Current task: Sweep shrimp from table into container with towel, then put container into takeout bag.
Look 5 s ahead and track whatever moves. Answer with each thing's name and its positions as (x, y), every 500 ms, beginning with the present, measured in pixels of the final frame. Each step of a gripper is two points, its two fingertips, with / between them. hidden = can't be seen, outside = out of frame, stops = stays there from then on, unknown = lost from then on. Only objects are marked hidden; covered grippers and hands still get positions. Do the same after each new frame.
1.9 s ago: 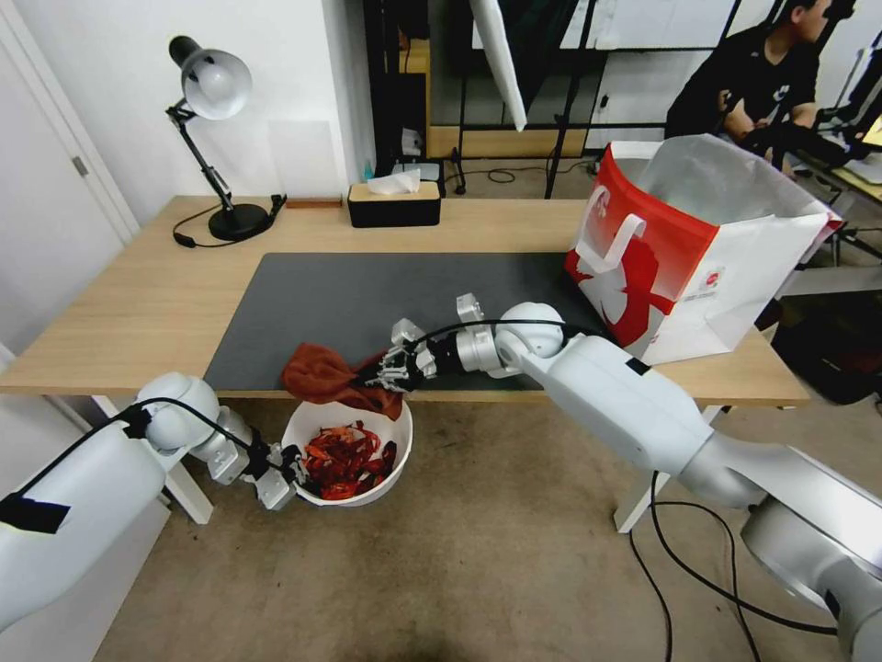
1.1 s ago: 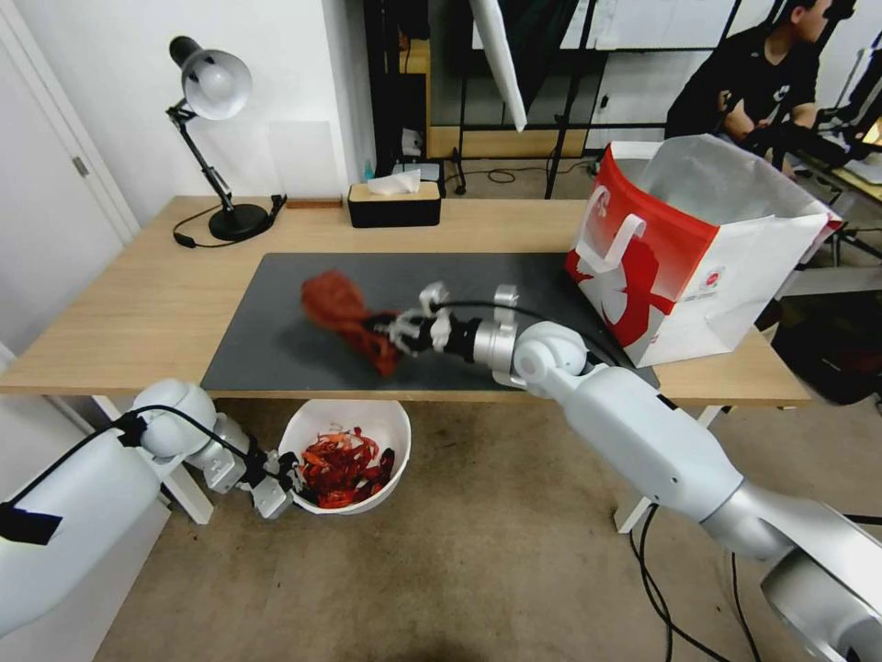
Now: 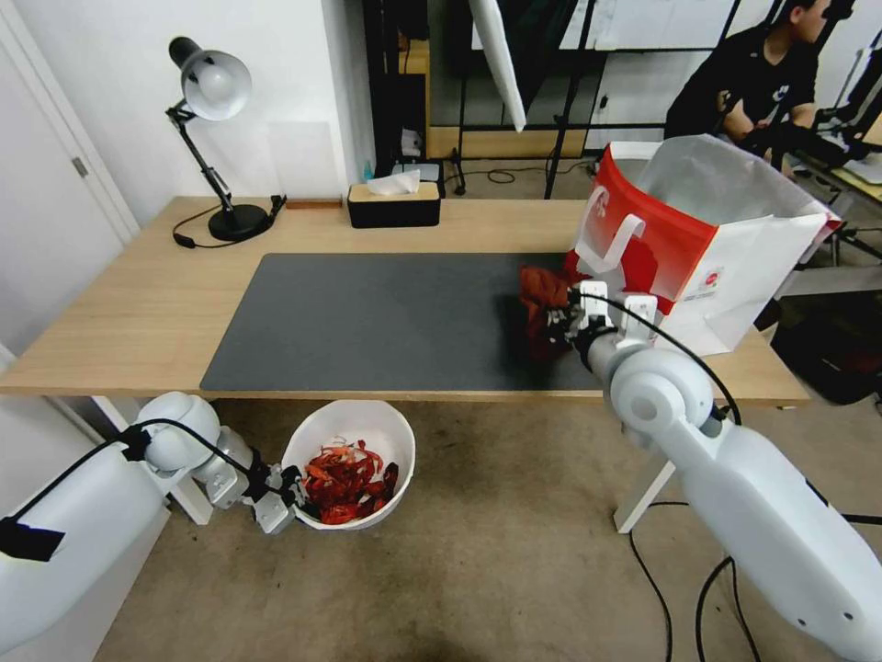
rust-red towel: (547, 312) (547, 324) (547, 337) stops
white bowl of shrimp: (349, 465) (350, 469) (352, 474) (362, 477) (377, 478) (392, 479) (409, 440) (423, 341) (459, 252) (503, 204) (552, 136)
robot's left gripper: (317, 517)/(316, 517) (317, 519)/(317, 519) (317, 521)/(317, 521) (324, 539)/(324, 540) (347, 554)/(347, 554) (352, 547)/(352, 547) (362, 535)/(362, 535) (399, 423)/(398, 423) (439, 333)/(439, 333) (494, 282)/(494, 282) (533, 218)/(533, 219)
robot's right gripper: (554, 306)/(550, 306) (568, 317)/(538, 316) (587, 309)/(530, 308) (609, 317)/(545, 321) (628, 382)/(559, 389) (644, 417)/(576, 421) (645, 427)/(579, 428) (632, 429)/(567, 432) stops

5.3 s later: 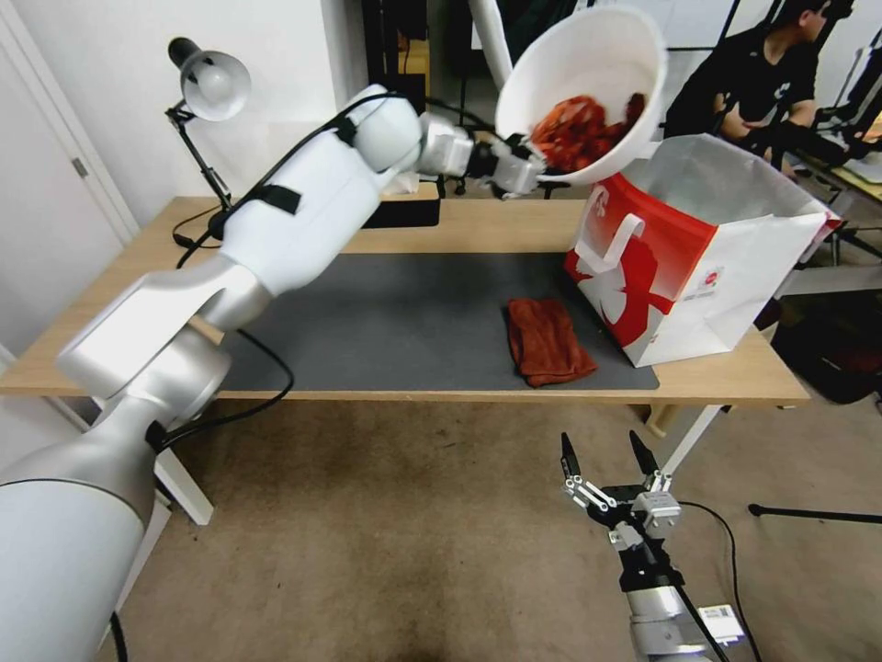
white bowl of shrimp: (580, 95) (672, 89) (728, 93) (730, 113) (711, 189) hidden hidden hidden hidden hidden hidden
robot's left gripper: (567, 183)/(567, 183) (659, 164)/(659, 165) (694, 187)/(693, 187) (686, 202)/(685, 204) (708, 163)/(685, 205) (723, 123)/(690, 204) (585, 88)/(632, 135) (483, 172)/(542, 189) (384, 252)/(441, 262) (302, 325)/(364, 330) (282, 404)/(347, 403)
robot's right gripper: (632, 434)/(567, 436) (634, 432)/(569, 434) (637, 432)/(573, 433) (642, 432)/(577, 434) (640, 432)/(575, 434) (638, 433)/(574, 435) (633, 432)/(569, 434) (631, 432)/(566, 435) (634, 429)/(569, 433) (638, 416)/(572, 419) (637, 405)/(570, 406)

